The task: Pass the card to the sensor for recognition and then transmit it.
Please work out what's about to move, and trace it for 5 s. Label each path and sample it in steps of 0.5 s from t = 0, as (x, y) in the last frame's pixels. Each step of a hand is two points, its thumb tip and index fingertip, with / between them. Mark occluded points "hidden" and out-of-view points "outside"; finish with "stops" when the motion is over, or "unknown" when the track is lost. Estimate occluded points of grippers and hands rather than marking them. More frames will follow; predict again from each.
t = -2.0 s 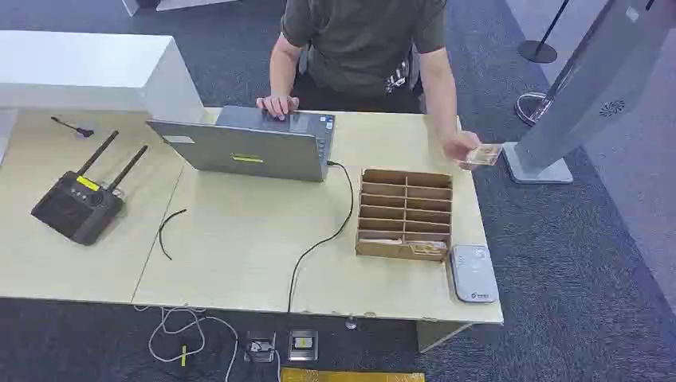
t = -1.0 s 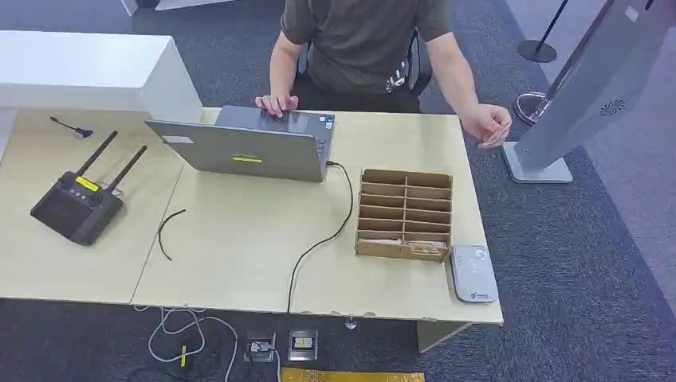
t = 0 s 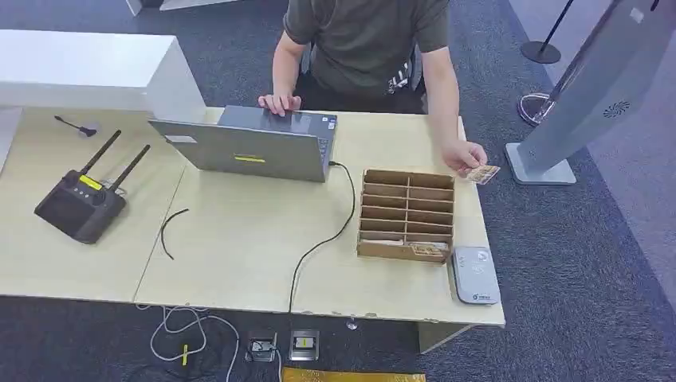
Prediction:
tan printed card: (483, 174) (478, 175) (477, 175) (480, 174) (487, 168) (494, 163) (501, 157) (520, 204) (519, 215) (512, 218) (506, 234)
human hand on the right: (484, 163)/(475, 169) (481, 163)/(472, 169) (481, 163)/(471, 169) (482, 163)/(473, 169) (489, 157)/(480, 163) (496, 151)/(487, 156) (504, 145)/(493, 150) (528, 182)/(521, 192) (518, 176)/(512, 187) (499, 159)/(494, 171) (438, 149)/(441, 159)
gray robot hand: outside outside outside outside outside outside (560, 214)/(584, 138) (526, 231)/(532, 154) (518, 225)/(518, 172) (515, 214)/(512, 190) (508, 227)/(506, 211)

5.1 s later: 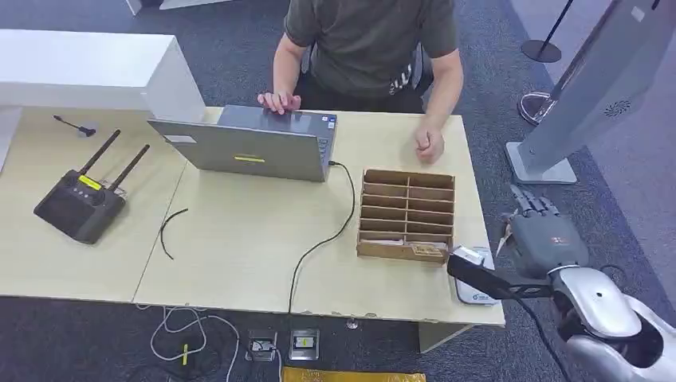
tan printed card: (505, 238) (496, 256) (489, 261) (483, 263) (480, 262) (479, 265) (481, 264) (480, 231) (478, 194) (477, 188) (462, 174)
human hand on the right: (424, 147)/(429, 157) (424, 148)/(429, 159) (422, 148)/(427, 160) (420, 149)/(426, 160) (419, 150)/(426, 160) (419, 150)/(425, 160) (418, 150)/(424, 160) (419, 144)/(424, 154) (428, 147)/(441, 164) (443, 166)/(464, 189) (447, 158)/(456, 174)
gray robot hand: (507, 231)/(505, 215) (499, 250)/(496, 234) (493, 255)/(491, 241) (488, 256)/(487, 245) (485, 257)/(484, 247) (484, 261)/(483, 251) (485, 260)/(484, 251) (482, 227)/(480, 217) (480, 192)/(475, 181) (479, 189)/(473, 177) (480, 194)/(479, 169)

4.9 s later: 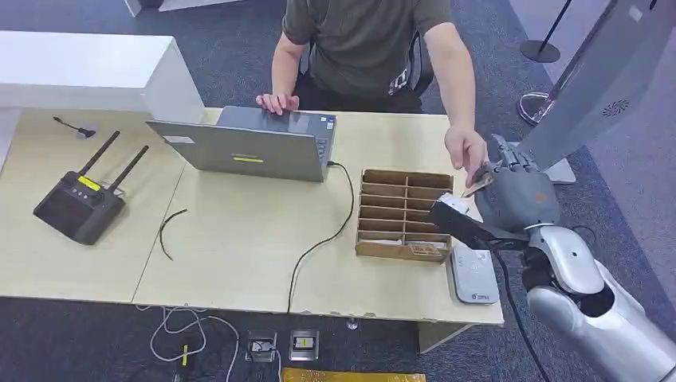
tan printed card: (477, 186) (400, 127) (392, 131) (391, 124) stops
human hand on the right: (458, 167)/(468, 185) (402, 122)/(408, 130) (387, 129)/(390, 141) (380, 123)/(386, 131) stops
gray robot hand: (481, 189)/(475, 176) (478, 214)/(493, 141) (470, 241)/(498, 174) (460, 269)/(482, 203) (453, 281)/(466, 214) (440, 285)/(455, 222) (437, 284)/(453, 223) (431, 280)/(447, 219) (426, 276)/(442, 217) (422, 274)/(437, 215) (419, 273)/(433, 215)

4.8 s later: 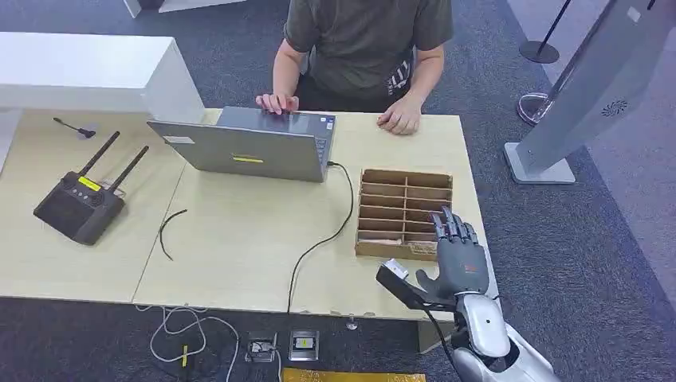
tan printed card: (426, 249) (426, 249) (426, 249) (424, 249) (422, 248) (427, 237) (435, 192) (437, 167) (426, 153) (411, 139) (397, 126)
human hand on the right: (378, 122)/(384, 129) (378, 122)/(384, 129) (378, 122)/(384, 129) (382, 120)/(385, 127) (386, 118)/(385, 126) (395, 108)/(397, 115) (424, 118)/(433, 146) (436, 150)/(448, 157) (429, 147)/(438, 150) (419, 133)/(424, 140) (409, 120)/(410, 130)
gray robot hand: (419, 272)/(434, 214) (418, 273)/(432, 216) (418, 271)/(432, 214) (423, 262)/(432, 224) (428, 252)/(431, 233) (433, 237)/(435, 223) (443, 194)/(443, 176) (448, 169)/(450, 150) (482, 169)/(503, 146) (522, 172)/(568, 145) (563, 176)/(633, 144)

